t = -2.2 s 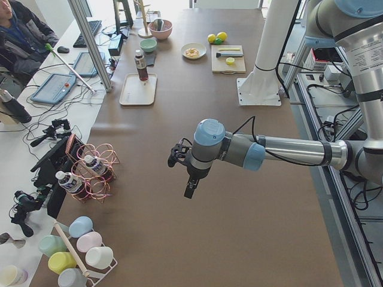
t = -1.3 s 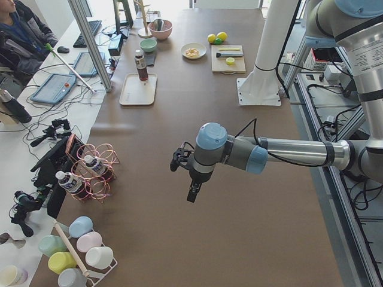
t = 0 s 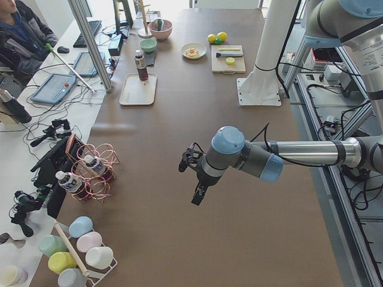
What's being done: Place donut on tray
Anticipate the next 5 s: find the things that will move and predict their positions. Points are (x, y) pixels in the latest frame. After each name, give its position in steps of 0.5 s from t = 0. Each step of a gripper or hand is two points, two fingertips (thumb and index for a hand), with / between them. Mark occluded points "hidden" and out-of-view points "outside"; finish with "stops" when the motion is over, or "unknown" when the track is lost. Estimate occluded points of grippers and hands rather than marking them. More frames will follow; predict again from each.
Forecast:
glazed donut: (192, 53) (192, 53) (192, 53) (192, 53) (192, 53) (192, 53) (192, 53) (192, 53) (192, 54) (190, 59) (189, 64)
round cream plate: (194, 51) (194, 51) (194, 51) (194, 51) (194, 51) (194, 51) (194, 51) (194, 51) (193, 53) (192, 57) (191, 62)
left gripper: (193, 203)/(197, 205) (196, 206)/(200, 207) (198, 208)/(202, 210) (200, 209)/(204, 211) (202, 208)/(206, 210) (201, 207)/(206, 209) (201, 206)/(205, 207) (201, 204)/(205, 206) (200, 202)/(204, 203) (192, 175)/(196, 176) (183, 147)/(187, 147)
right gripper: outside outside outside outside outside outside (188, 42)/(189, 40) (189, 43)/(189, 42) (190, 46)/(190, 45) (191, 51)/(191, 49) (192, 55)/(193, 53)
human hand on the left: outside outside outside (41, 56)/(42, 60) (37, 55)/(38, 59) (30, 55)/(32, 59) (24, 56)/(26, 60) (26, 57)/(29, 61) (34, 59)/(39, 63) (38, 58)/(42, 62) (41, 58)/(44, 61)

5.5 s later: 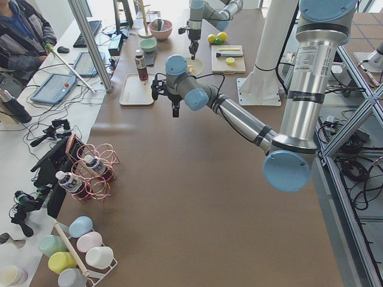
glazed donut: (188, 69) (188, 71) (188, 73) (189, 75) (189, 76) (177, 77) (164, 79) (143, 85) (136, 88) (134, 90) (133, 92)
round cream plate: (190, 67) (191, 69) (192, 72) (193, 74) (193, 74) (181, 76) (169, 77) (148, 84) (141, 87) (140, 89) (138, 90)
left gripper: (174, 117)/(178, 117) (181, 106)/(185, 106) (189, 95)/(192, 95) (194, 86)/(197, 86) (194, 84)/(197, 84) (184, 85)/(188, 85) (175, 86)/(179, 86) (154, 93)/(159, 93) (147, 97)/(152, 96) (145, 99)/(150, 98) (143, 102)/(149, 100)
right gripper: (193, 60)/(194, 58) (194, 62)/(196, 60) (196, 65)/(198, 63) (197, 67)/(199, 65) (197, 67)/(200, 65) (193, 59)/(198, 56) (189, 50)/(196, 47) (190, 43)/(193, 41) (192, 37)/(193, 35) (193, 31)/(195, 30) (195, 25)/(196, 24)
human hand on the left: (44, 57)/(47, 59) outside outside outside outside outside outside outside outside outside (47, 48)/(50, 51)

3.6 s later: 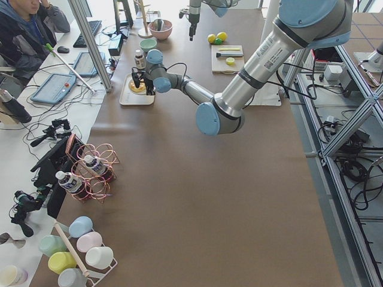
left gripper: (148, 95)/(153, 94) (147, 97)/(151, 96) (145, 100)/(150, 99) (143, 103)/(149, 101) (148, 121)/(153, 121) (153, 140)/(158, 141) (158, 158)/(163, 161) (170, 175)/(175, 177) (183, 192)/(187, 194) (190, 204)/(194, 206) (188, 209)/(192, 211)
right gripper: (191, 41)/(192, 39) (192, 35)/(194, 34) (194, 30)/(195, 28) (195, 24)/(196, 23) (194, 19)/(195, 18) (193, 14)/(195, 13) (193, 10)/(194, 9) outside outside outside outside
human hand on the right: (41, 5)/(38, 1) outside outside outside outside outside (44, 42)/(48, 45) (45, 43)/(48, 46) stops

